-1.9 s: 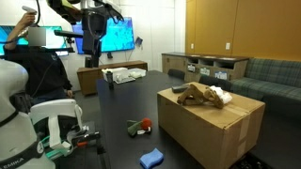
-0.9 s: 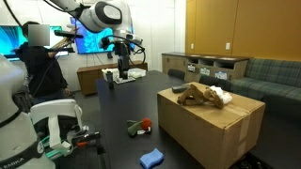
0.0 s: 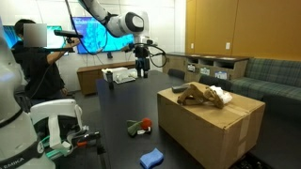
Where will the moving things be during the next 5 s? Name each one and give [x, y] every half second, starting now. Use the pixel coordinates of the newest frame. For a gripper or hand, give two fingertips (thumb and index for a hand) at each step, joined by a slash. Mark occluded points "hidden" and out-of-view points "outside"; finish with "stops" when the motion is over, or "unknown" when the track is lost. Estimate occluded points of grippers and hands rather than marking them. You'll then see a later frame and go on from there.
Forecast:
brown plush moose: [200, 96] [200, 96] [200, 96] [201, 96] [207, 97] [210, 97] [201, 96] [190, 102] [177, 114] [162, 141] [158, 161]
human hand on the left: [75, 40]/[79, 41] [76, 40]/[80, 42] [77, 41]/[81, 42] [77, 42]/[82, 43] [77, 43]/[81, 45] [73, 41]/[77, 42] [63, 38]/[67, 39] [42, 34]/[47, 35] [29, 38]/[34, 39] [38, 58]/[43, 60] [49, 66]/[54, 68]
gripper: [146, 78]/[140, 77] [160, 81]/[153, 80] [177, 97]/[169, 93] [185, 95]/[177, 92] [198, 105]/[189, 102] [200, 109]/[196, 107] [190, 107]/[189, 107] [181, 108]/[180, 108] [160, 122]/[159, 121] [142, 147]/[141, 146] [143, 167]/[142, 165]

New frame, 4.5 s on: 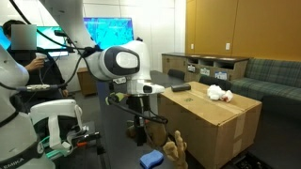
brown plush moose: [161, 142] [158, 161] [162, 162] [166, 164] [172, 165] [174, 165] stops
human hand on the left: [39, 59]/[44, 61] [49, 66]/[54, 68] [49, 62]/[53, 64] [46, 58]/[51, 59] [40, 55]/[45, 57] [34, 61]/[39, 63] [34, 68]/[39, 70] [34, 75]/[39, 76] [35, 79]/[40, 81] [37, 74]/[42, 76] [40, 60]/[45, 61]
gripper: [141, 148]/[141, 147] [143, 167]/[143, 166] [150, 164]/[150, 162] [156, 164]/[154, 156] [162, 163]/[159, 149] outside/[150, 155] outside/[147, 167] outside outside outside outside

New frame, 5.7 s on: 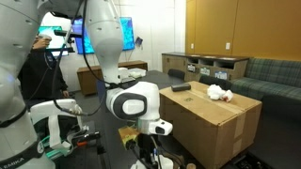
white cloth: [153, 167] [157, 136] [161, 106] [170, 94] [181, 95] [190, 98] [196, 101] stops
human hand on the left: [44, 38]/[50, 40] [55, 39]/[60, 40] [65, 40]/[70, 41] [74, 39]/[78, 41] [83, 42]/[87, 44] [84, 42]/[88, 44] [85, 34]/[89, 35] [92, 32]/[96, 33] [98, 35]/[102, 36] outside outside
human hand on the right: [65, 95]/[67, 97] [64, 95]/[66, 97] [62, 94]/[65, 97] [63, 94]/[65, 97] [69, 93]/[71, 96] [70, 93]/[73, 96] [75, 92]/[78, 95] [80, 92]/[83, 95] outside outside outside
gripper: outside [154, 133]/[153, 132] [155, 101]/[155, 100] [168, 96]/[167, 96] [178, 97]/[178, 97] [187, 103]/[187, 102] [192, 101]/[191, 100] [189, 87]/[187, 87] [193, 84]/[189, 84] [204, 87]/[198, 87] [216, 86]/[208, 86]

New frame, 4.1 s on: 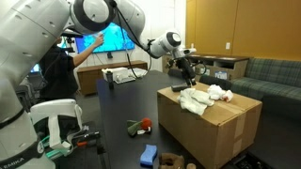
white and red plush toy: [219, 93] [219, 93] [222, 95] [224, 96] [225, 95] [220, 89] [206, 74] [192, 70] [178, 73] [164, 80] [137, 104]
human hand on the left: [99, 36]/[103, 37] outside outside outside outside outside outside outside outside [23, 40]/[29, 41] [31, 58]/[36, 60]
human hand on the right: outside outside outside outside outside [79, 92]/[82, 94] [81, 93]/[84, 96] [81, 93]/[84, 96] [74, 93]/[78, 96] [66, 94]/[70, 96] [67, 93]/[71, 95]
gripper: [195, 85]/[190, 85] [208, 86]/[201, 86] [218, 88]/[210, 88] [226, 96]/[217, 96] [225, 96]/[221, 96] [218, 90]/[217, 90] [205, 73]/[204, 73] [190, 70]/[190, 70] [178, 71]/[177, 72] [162, 80]/[162, 81] [135, 103]/[134, 103]

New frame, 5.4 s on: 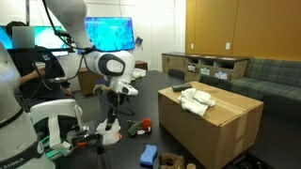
white and red plush toy: [109, 131] [110, 145] [115, 151] [120, 152] [123, 152] [120, 152] stops
human hand on the left: [40, 69]/[45, 70] [48, 68]/[53, 69] [51, 66]/[56, 68] [53, 67]/[58, 68] [56, 64]/[61, 66] [59, 60]/[63, 61] [61, 60]/[64, 61] [61, 65]/[65, 65] [62, 69]/[66, 69] stops
human hand on the right: [67, 92]/[71, 95] [66, 92]/[70, 94] [66, 92]/[69, 94] [66, 92]/[69, 94] [67, 92]/[70, 94] [70, 91]/[72, 94] [67, 92]/[69, 94] [63, 92]/[66, 95] stops
gripper: [109, 130]/[108, 129] [107, 143]/[107, 142] [114, 149]/[114, 148] [118, 150]/[118, 149] [121, 152]/[120, 147] [125, 146]/[123, 136] [131, 136]/[127, 127] [138, 137]/[130, 129] [144, 142]/[134, 135] [147, 150]/[136, 142] [152, 150]/[140, 143]

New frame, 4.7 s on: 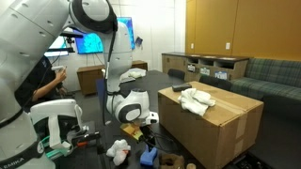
blue sponge: [149, 156] [149, 156] [149, 156] [149, 156] [149, 157] [150, 158] [147, 156] [137, 145] [133, 125] [137, 102] [147, 85]
human hand on the left: [63, 70]/[66, 69] [62, 72]/[66, 71] [61, 74]/[65, 72] [60, 75]/[65, 74] [60, 76]/[64, 75] [59, 75]/[63, 74] [56, 64]/[61, 64] [56, 54]/[60, 54] [60, 45]/[64, 46] [69, 40]/[74, 40] [82, 37]/[86, 38]
human hand on the right: [62, 92]/[64, 95] [61, 93]/[64, 95] [61, 93]/[64, 95] [61, 93]/[64, 95] [61, 93]/[64, 95] [61, 93]/[63, 95] [61, 94]/[64, 97] [63, 95]/[66, 97] [66, 94]/[70, 97] [70, 92]/[73, 95] [71, 92]/[74, 95]
gripper: [150, 151]/[139, 143] [153, 150]/[140, 144] [157, 152]/[143, 147] [158, 155]/[143, 150] [158, 158]/[144, 153] [157, 159]/[146, 155] [150, 157]/[146, 156] [140, 149]/[138, 149] [137, 130]/[135, 129] [144, 107]/[142, 107] [153, 91]/[152, 91]

